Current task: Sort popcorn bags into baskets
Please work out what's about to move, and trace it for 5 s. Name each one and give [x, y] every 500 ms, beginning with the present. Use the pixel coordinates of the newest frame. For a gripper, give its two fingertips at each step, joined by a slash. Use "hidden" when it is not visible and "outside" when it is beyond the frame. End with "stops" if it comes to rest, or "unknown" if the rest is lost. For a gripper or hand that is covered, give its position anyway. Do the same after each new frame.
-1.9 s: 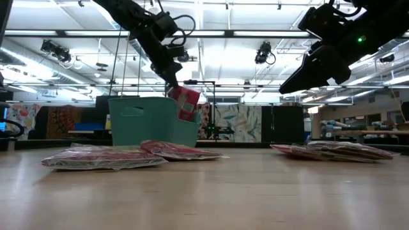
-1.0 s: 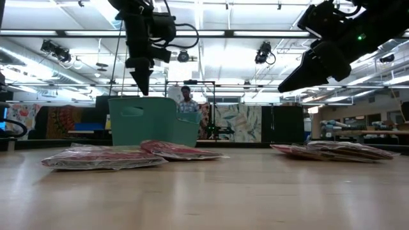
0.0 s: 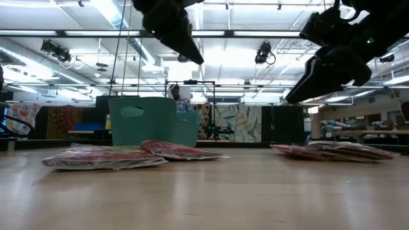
red popcorn bag: [351, 150] [351, 150] [351, 150] [351, 150] [346, 150] [319, 150] [291, 150] [280, 149] stops
red popcorn bag: [321, 153] [321, 153] [321, 153] [321, 153] [317, 153] [294, 152] [272, 152] [264, 152] [263, 152] [252, 151] [252, 151]
robot's left gripper: [203, 63]/[202, 63] [200, 79]/[199, 81] [190, 47]/[189, 47] [191, 41]/[191, 40] [190, 45]/[190, 43] [190, 45]/[190, 43] [190, 45]/[190, 43] [190, 45]/[190, 43] [191, 44]/[191, 42] [196, 73]/[194, 73] [220, 99]/[220, 104]
robot's right gripper: [288, 102]/[287, 99] [324, 122]/[315, 119] [370, 131]/[348, 125] [362, 140]/[337, 135] [375, 146]/[354, 140] [338, 153]/[315, 143] [289, 128]/[275, 118] [301, 157]/[284, 149] [292, 152]/[292, 152] [276, 127]/[276, 127] [290, 116]/[285, 115]

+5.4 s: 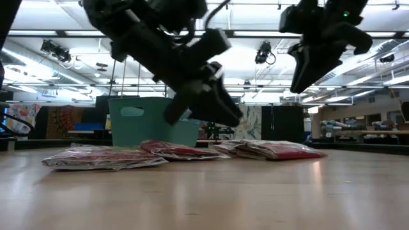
red popcorn bag: [281, 150] [284, 150] [286, 150] [288, 150] [282, 134] [277, 119] [273, 116] [272, 113] [270, 104] [262, 94] [241, 93]
robot's left gripper: [242, 115]/[240, 124] [262, 125]/[255, 143] [260, 137]/[252, 154] [259, 142]/[256, 147] [260, 115]/[260, 115] [258, 87]/[258, 87] [258, 84]/[258, 84] [255, 73]/[256, 74] [254, 77]/[256, 80] [254, 79]/[255, 79] [226, 64]/[226, 64]
robot's right gripper: [295, 93]/[292, 93] [307, 97]/[304, 97] [305, 95]/[302, 96] [302, 88]/[298, 89] [307, 97]/[302, 97] [300, 107]/[291, 101] [279, 123]/[276, 112] [280, 114]/[279, 113] [274, 96]/[273, 96] [270, 85]/[269, 86] [274, 60]/[272, 63]

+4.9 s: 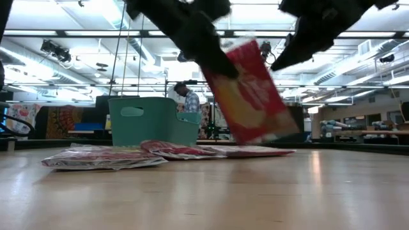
red popcorn bag: [248, 93] [211, 91] [174, 89] [152, 88] hidden hidden hidden hidden hidden hidden hidden
robot's left gripper: [238, 74]/[238, 73] [196, 50]/[196, 50] [162, 70]/[162, 70] [152, 83]/[152, 83] [158, 100]/[157, 100] [169, 93]/[167, 98] [180, 88]/[178, 93] [201, 77]/[198, 74] [196, 97]/[188, 93] [167, 125]/[150, 131] [164, 138]/[142, 150]
robot's right gripper: [274, 67]/[271, 71] [272, 71]/[271, 73] [269, 88]/[268, 88] [266, 87]/[265, 88] [266, 81]/[264, 83] [266, 80]/[264, 82] [268, 80]/[266, 83] [268, 83]/[266, 85] stops

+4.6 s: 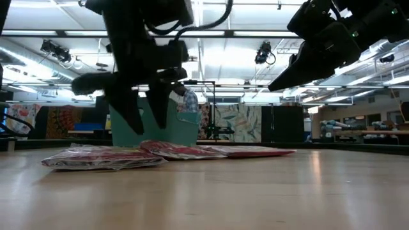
red popcorn bag: [181, 151] [182, 151] [183, 150] [183, 142] [195, 92] [184, 77] [167, 91] [167, 110] [171, 117] stops
robot's left gripper: [165, 128]/[146, 136] [166, 140]/[145, 152] [163, 150]/[150, 159] [165, 148]/[163, 150] [185, 91]/[184, 92] [191, 60]/[192, 59] [166, 91]/[168, 90] [162, 99]/[168, 98] [185, 89]/[191, 84] [205, 82]/[207, 77] [212, 118]/[209, 122]
robot's right gripper: [271, 87]/[269, 89] [271, 84]/[268, 86] [271, 84]/[268, 86] [271, 84]/[269, 86] [271, 84]/[269, 87] [270, 82]/[268, 84] [272, 77]/[269, 80] stops

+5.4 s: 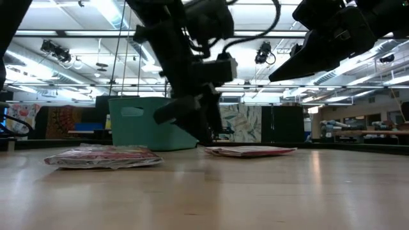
red popcorn bag: [250, 151] [251, 151] [244, 150] [225, 128] [206, 105] [189, 92] [177, 102] [167, 107] [170, 110] [172, 114] [174, 116]
robot's left gripper: [221, 132]/[212, 146] [221, 149]/[214, 159] [212, 148]/[212, 148] [211, 87]/[211, 88] [196, 63]/[196, 63] [184, 67]/[184, 67] [171, 81]/[171, 81] [149, 92]/[149, 92] [148, 91]/[145, 93] [161, 82]/[159, 83] [151, 62]/[150, 62]
robot's right gripper: [273, 76]/[270, 79] [273, 76]/[270, 79] [273, 76]/[270, 79] [273, 76]/[270, 79] [274, 76]/[270, 79] [273, 76]/[270, 79] [273, 76]/[270, 79] [274, 76]/[270, 79] [268, 82]/[266, 84] [229, 105]/[231, 106] [202, 106]/[205, 106]

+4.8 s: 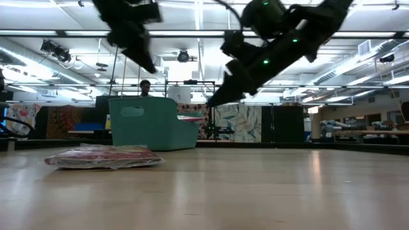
red popcorn bag: [174, 116] [174, 116] [173, 116] [168, 117] [164, 117] stops
red popcorn bag: [104, 157] [104, 157] [104, 157] [104, 157] [104, 157] [104, 157] [102, 156] [99, 151] [128, 116] [180, 56] [166, 75]
robot's left gripper: [157, 72]/[156, 73] [141, 54]/[141, 52] [134, 46]/[133, 43] [135, 48]/[134, 45] [132, 65]/[127, 59] [112, 108]/[102, 106] [97, 143]/[64, 152] [94, 158]/[77, 164] [100, 123]/[99, 123] [172, 52]/[172, 51] [159, 78]/[159, 78]
robot's right gripper: [211, 105]/[214, 105] [196, 113]/[200, 112] [201, 123]/[206, 122] [180, 104]/[184, 106] [201, 118]/[204, 118] [210, 96]/[212, 96] [224, 98]/[226, 98] [226, 101]/[227, 101] [242, 97]/[242, 96] [258, 82]/[260, 81] [265, 95]/[265, 94]

